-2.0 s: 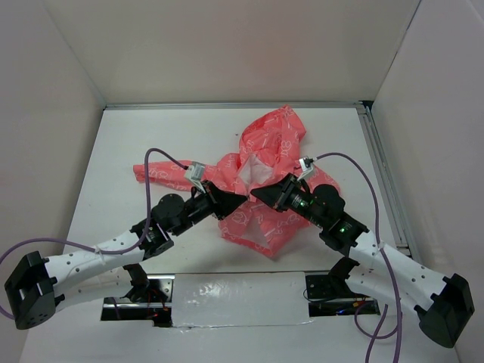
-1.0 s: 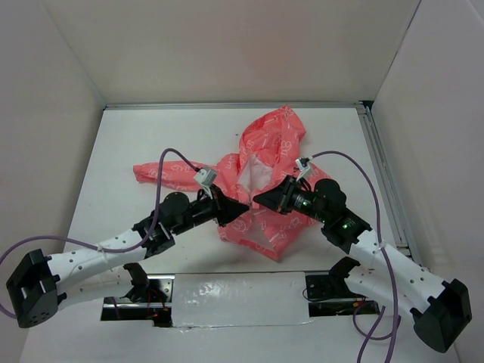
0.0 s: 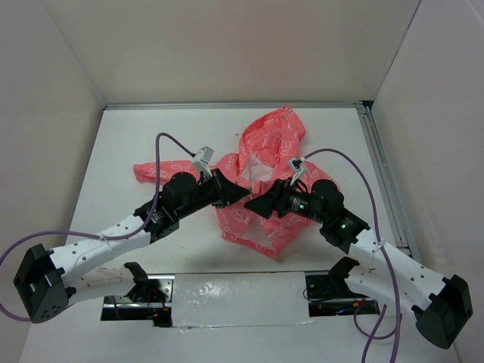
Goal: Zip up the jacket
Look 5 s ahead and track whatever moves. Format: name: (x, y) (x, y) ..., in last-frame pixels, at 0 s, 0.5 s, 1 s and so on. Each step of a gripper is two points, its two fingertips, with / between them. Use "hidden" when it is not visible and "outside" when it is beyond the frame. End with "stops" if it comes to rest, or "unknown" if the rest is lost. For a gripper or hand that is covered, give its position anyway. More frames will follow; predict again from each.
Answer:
robot's left gripper: (248, 190)/(249, 190) (248, 193)/(248, 193) (247, 192)/(247, 192) (247, 194)/(247, 194) (247, 196)/(247, 196) (246, 202)/(246, 202) (242, 207)/(242, 207) (243, 200)/(243, 200) stops
robot's right gripper: (245, 204)/(256, 201) (243, 199)/(250, 197) (244, 201)/(248, 200) (248, 201)/(250, 201) (249, 204)/(252, 204) (255, 192)/(256, 192) (251, 199)/(251, 199) (248, 215)/(254, 214) (242, 210)/(247, 209) (244, 206)/(244, 206) (247, 207)/(247, 207)

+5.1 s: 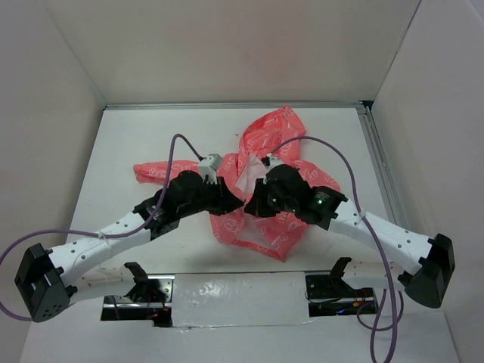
robot's left gripper: (241, 201)/(241, 201) (240, 201)/(240, 201) (244, 197)/(244, 197) (244, 200)/(245, 200) (238, 214)/(243, 217) (226, 199)/(248, 213) (227, 178)/(250, 195) (239, 180)/(257, 203) (243, 182)/(258, 205) (246, 184)/(256, 200) (253, 195)/(253, 195)
robot's right gripper: (246, 209)/(246, 209) (245, 211)/(245, 211) (253, 198)/(253, 198) (256, 193)/(256, 193) (254, 195)/(254, 195) (260, 194)/(260, 194) (260, 188)/(260, 188) stops

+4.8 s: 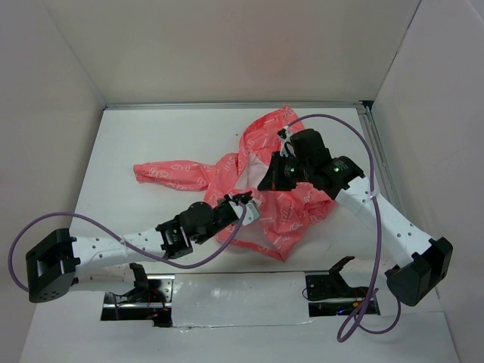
pink patterned hooded jacket: (259, 185) (259, 187) (257, 192) (254, 196) (252, 199) (251, 199) (252, 183) (257, 168) (256, 168) (257, 170) (257, 178)
robot's left gripper: (252, 192)/(254, 194) (249, 200)/(249, 200) (240, 229)/(240, 229) (232, 244)/(239, 265) (215, 174)/(236, 179) (213, 177)/(230, 181) (215, 163)/(222, 163) (200, 153)/(220, 153) (217, 164)/(239, 166) (210, 177)/(231, 175) (209, 175)/(230, 171)
robot's right gripper: (259, 187)/(259, 187) (258, 182)/(258, 182) (276, 134)/(276, 134) (275, 138)/(276, 139) (303, 154)/(326, 162) (313, 191)/(322, 194) (321, 180)/(321, 180) (316, 140)/(340, 147) (303, 216)/(321, 228) (303, 226)/(303, 226) (301, 256)/(302, 257)

